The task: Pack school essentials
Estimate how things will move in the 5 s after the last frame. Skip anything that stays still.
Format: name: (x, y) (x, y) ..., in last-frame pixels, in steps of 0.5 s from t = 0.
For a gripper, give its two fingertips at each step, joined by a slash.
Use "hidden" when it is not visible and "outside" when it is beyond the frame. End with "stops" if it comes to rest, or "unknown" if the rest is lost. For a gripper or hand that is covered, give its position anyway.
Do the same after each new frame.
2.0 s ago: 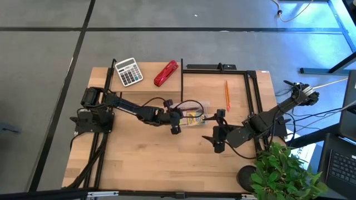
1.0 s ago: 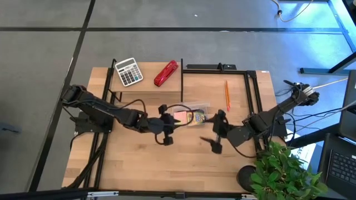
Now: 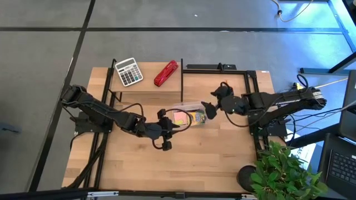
robot's right gripper: (202, 102)/(211, 93) (213, 94)/(225, 89) (221, 98)/(233, 94) (221, 98)/(233, 95) (221, 97)/(233, 93) (221, 100)/(232, 95) (222, 99)/(233, 95) stops

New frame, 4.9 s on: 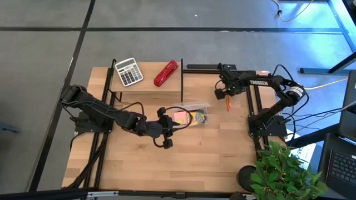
orange pencil: (228, 94) (228, 94) (228, 94) (227, 94) (227, 94) (228, 93) (227, 95) (226, 97) (228, 105) (227, 116) (217, 125)
orange pencil: (226, 97) (226, 97) (226, 97) (226, 97) (226, 97) (228, 97) (228, 98) (227, 100) (230, 108) (230, 118) (228, 134)
robot's right gripper: (222, 98)/(232, 95) (224, 97)/(231, 95) (225, 97)/(229, 96) (226, 97)/(229, 96) (226, 97)/(228, 96) (226, 95)/(228, 95) (227, 96)/(229, 96) (225, 98)/(227, 97) (228, 107)/(229, 106) (228, 117)/(229, 115) (230, 130)/(230, 128)

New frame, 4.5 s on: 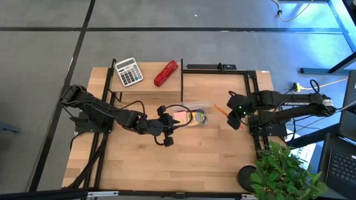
orange pencil: (227, 116) (217, 125) (208, 134) (200, 141) stops
orange pencil: (230, 118) (228, 134) (225, 151) (224, 165) stops
robot's left gripper: (180, 123)/(181, 126) (181, 119)/(182, 122) (181, 119)/(182, 122) (181, 119)/(181, 122) (181, 121)/(181, 124) (181, 121)/(181, 124) (181, 128)/(181, 132) (179, 136)/(179, 139) stops
robot's right gripper: (228, 117)/(229, 115) (230, 130)/(230, 128) (226, 133)/(226, 132) (216, 140)/(216, 140) (211, 141)/(211, 140) (210, 141)/(208, 136) (209, 142)/(206, 136) (207, 143)/(204, 137) (208, 142)/(205, 137) (207, 142)/(205, 139) (206, 140)/(206, 140)

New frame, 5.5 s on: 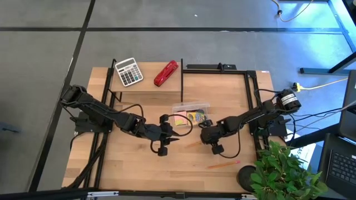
orange pencil: (201, 142) (200, 139) (197, 130) (191, 117) (189, 114) stops
robot's right gripper: (205, 141)/(205, 141) (204, 141)/(204, 141) (202, 131)/(202, 130) (199, 115)/(199, 114) (197, 115)/(197, 114) (196, 113)/(196, 112) (196, 111)/(196, 110) (196, 112)/(196, 109) (197, 116)/(197, 113) (199, 125)/(198, 122) (195, 122)/(194, 119)

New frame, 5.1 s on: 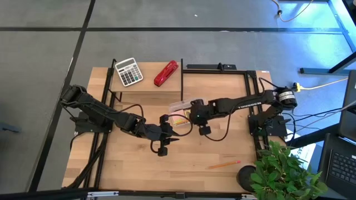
orange pencil: (224, 165) (224, 165) (224, 165) (224, 165) hidden hidden hidden hidden hidden (207, 143) (206, 142)
robot's left gripper: (179, 136)/(179, 139) (179, 136)/(179, 139) (179, 136)/(179, 139) (179, 136)/(179, 139) (179, 141)/(178, 145) stops
robot's right gripper: (194, 121)/(193, 118) (195, 120)/(194, 117) (200, 128)/(200, 125) (213, 152)/(212, 149) (220, 169)/(218, 166) (219, 168)/(217, 165) (217, 169)/(216, 165) (216, 167)/(216, 166) (214, 164)/(214, 164) (204, 152)/(204, 152) (199, 141)/(199, 140)

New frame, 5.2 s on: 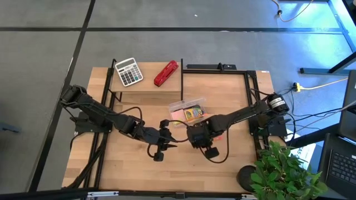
orange pencil: (206, 141) (206, 142) (206, 142) hidden hidden hidden (205, 139) (203, 134) (198, 123) (194, 116) (192, 115)
robot's right gripper: (201, 146)/(201, 145) (203, 149)/(201, 145) (206, 147)/(204, 141) (206, 148)/(203, 142) (204, 146)/(203, 142) (203, 145)/(203, 144) (201, 145)/(201, 145) (198, 141)/(198, 140) (194, 128)/(194, 127) (187, 114)/(186, 113) (187, 113)/(186, 112)

